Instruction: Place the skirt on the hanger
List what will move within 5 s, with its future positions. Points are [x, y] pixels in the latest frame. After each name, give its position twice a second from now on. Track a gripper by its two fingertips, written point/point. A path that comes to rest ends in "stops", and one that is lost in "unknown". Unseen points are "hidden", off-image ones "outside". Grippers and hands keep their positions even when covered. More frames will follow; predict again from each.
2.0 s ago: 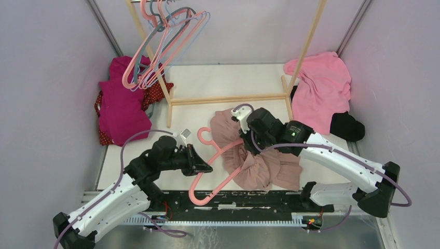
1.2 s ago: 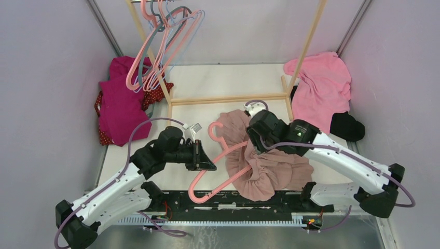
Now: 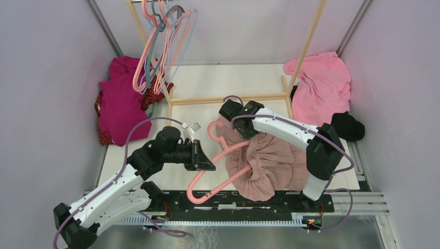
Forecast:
dusty pink ruffled skirt: [264, 157] [263, 156] [264, 156] [261, 153] [259, 147] [258, 144] [257, 140] [256, 137] [256, 136] [252, 134] [247, 136]
pink plastic hanger: [229, 161] [229, 159] [224, 148] [224, 142] [226, 138] [225, 136] [225, 134] [224, 132] [225, 130] [228, 127] [229, 125]
robot's left gripper: [215, 169]/[215, 168] [215, 166]/[215, 166] [213, 155]/[214, 155] [215, 152]/[215, 152] [220, 146]/[221, 146] [220, 142]/[220, 142] [220, 141]/[220, 141] [218, 141]/[219, 141] [221, 139]/[221, 139] [223, 134]/[224, 134] [225, 132]/[225, 132]
robot's right gripper: [251, 136]/[257, 132] [253, 128]/[253, 128] [237, 126]/[237, 126] [233, 126]/[233, 126] [225, 133]/[229, 130] [244, 153]/[250, 149] [235, 161]/[243, 156] [235, 161]/[240, 158] [239, 162]/[239, 162] [229, 172]/[229, 172] [219, 174]/[219, 174]

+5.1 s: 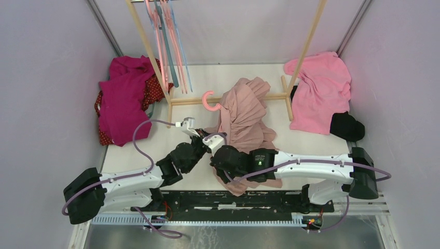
dusty pink ruffled skirt: [246, 136] [243, 138] [239, 144] [237, 146] [234, 145] [234, 145] [234, 145] [234, 145] [234, 145] [233, 145] [230, 146]
pink plastic hanger: [230, 125] [229, 126] [228, 129] [225, 135] [222, 141] [222, 141] [221, 142] [221, 142] [221, 141] [221, 139] [221, 132]
robot's left gripper: [225, 132]/[225, 132] [225, 133]/[225, 133] [226, 139]/[226, 139] [224, 146]/[228, 146] [206, 140]/[214, 139] [195, 138]/[202, 135] [197, 134]/[202, 132] [195, 138]/[200, 136] [197, 134]/[201, 132] [199, 128]/[200, 127] [201, 119]/[201, 119]
robot's right gripper: [218, 174]/[218, 174] [217, 161]/[217, 161] [227, 144]/[227, 144] [231, 149]/[231, 149] [233, 149]/[233, 149] [231, 150]/[231, 150] [231, 150]/[231, 150] [230, 150]/[230, 150] [230, 149]/[230, 149] [229, 149]/[229, 149] [224, 139]/[224, 139]

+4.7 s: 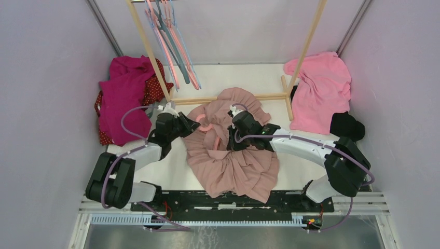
dusty pink ruffled skirt: [232, 145] [229, 147] [230, 144] [231, 153] [238, 144] [238, 135] [236, 130] [235, 131] [236, 129] [242, 120] [247, 112]
pink plastic hanger: [221, 137] [221, 129] [225, 123] [230, 124] [236, 116] [240, 107] [240, 101] [238, 101] [239, 100] [241, 95] [244, 92]
robot's left gripper: [198, 125]/[199, 124] [200, 117]/[200, 117] [207, 112]/[207, 112] [214, 114]/[214, 114] [226, 104]/[226, 104] [236, 80]/[236, 80] [233, 82]/[233, 82] [231, 83]/[231, 83] [232, 86]/[232, 86] [234, 87]/[234, 87] [235, 83]/[235, 83]
robot's right gripper: [228, 148]/[228, 148] [220, 129]/[220, 129] [226, 125]/[226, 125] [228, 127]/[233, 125] [234, 129]/[242, 125] [240, 116]/[251, 112] [231, 111]/[242, 108] [228, 114]/[237, 112] [235, 114]/[241, 113] [247, 113]/[251, 112] [251, 116]/[252, 116]

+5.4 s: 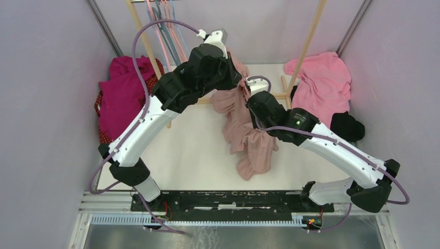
dusty pink ruffled skirt: [245, 118] [247, 122] [261, 84] [271, 64] [269, 55] [274, 50] [272, 50] [275, 50] [279, 50] stops
pink plastic hanger: [246, 92] [252, 91] [268, 50] [281, 30] [284, 22] [287, 16] [285, 14] [286, 13] [289, 14] [288, 16] [289, 19]
robot's left gripper: [239, 76]/[239, 76] [223, 53]/[233, 52] [209, 67]/[217, 66] [211, 79]/[218, 79] [214, 79]/[220, 79] [216, 77]/[222, 77] [217, 78]/[223, 78] [217, 77]/[223, 78] [217, 77]/[223, 77] [217, 77]/[223, 77] [218, 80]/[223, 80]
robot's right gripper: [255, 114]/[255, 114] [261, 111]/[261, 111] [274, 80]/[274, 80] [282, 56]/[282, 56] [287, 45]/[287, 45] [286, 41]/[286, 41] [285, 38]/[285, 38] [285, 38]/[288, 38] [284, 38]/[291, 39] [289, 32]/[299, 33] [294, 67]/[306, 67]

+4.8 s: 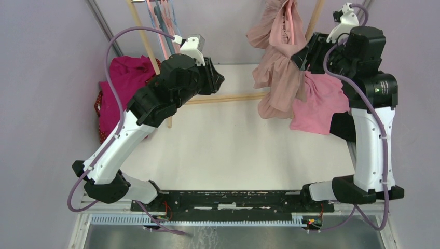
robot's left gripper: [218, 78]/[223, 78] [218, 81]/[223, 82] [217, 81]/[222, 81] [218, 81]/[222, 81] [217, 81]/[221, 81] [217, 81]/[221, 82] [215, 85]/[220, 85] [197, 96]/[217, 95] [162, 118]/[179, 107] [138, 132]/[147, 115] [113, 143]/[117, 124]
robot's right gripper: [293, 56]/[304, 56] [296, 71]/[308, 72] [283, 61]/[293, 62] [284, 49]/[292, 50] [290, 41]/[290, 41] [291, 34]/[295, 34] [294, 31]/[308, 32] [315, 64]/[342, 65] [294, 99]/[315, 99] [276, 108]/[292, 108] [268, 111]/[284, 109]

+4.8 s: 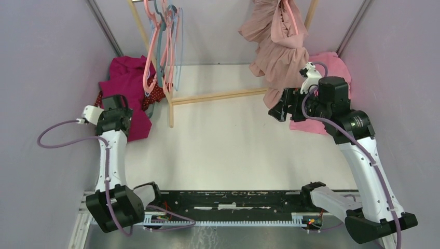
magenta garment: [124, 102] [124, 102] [124, 102] [124, 102] [124, 102] [124, 102] [124, 102] [124, 102] [130, 107] [145, 117] [166, 129]
robot's left gripper: [120, 136]/[125, 117] [111, 148]/[115, 129] [114, 139]/[116, 127] [116, 129]/[117, 125] [113, 136]/[116, 121] [106, 135]/[109, 120] [114, 127]/[117, 114] [118, 120]/[118, 119] [120, 106]/[120, 106] [152, 115]/[152, 114] [180, 127]/[181, 126]
robot's right gripper: [270, 111]/[286, 110] [261, 114]/[277, 111] [257, 116]/[274, 112] [257, 116]/[274, 111] [257, 116]/[273, 111] [256, 115]/[272, 111] [255, 116]/[271, 111] [256, 118]/[272, 113] [257, 118]/[272, 113] [260, 119]/[278, 114] [268, 119]/[287, 113]

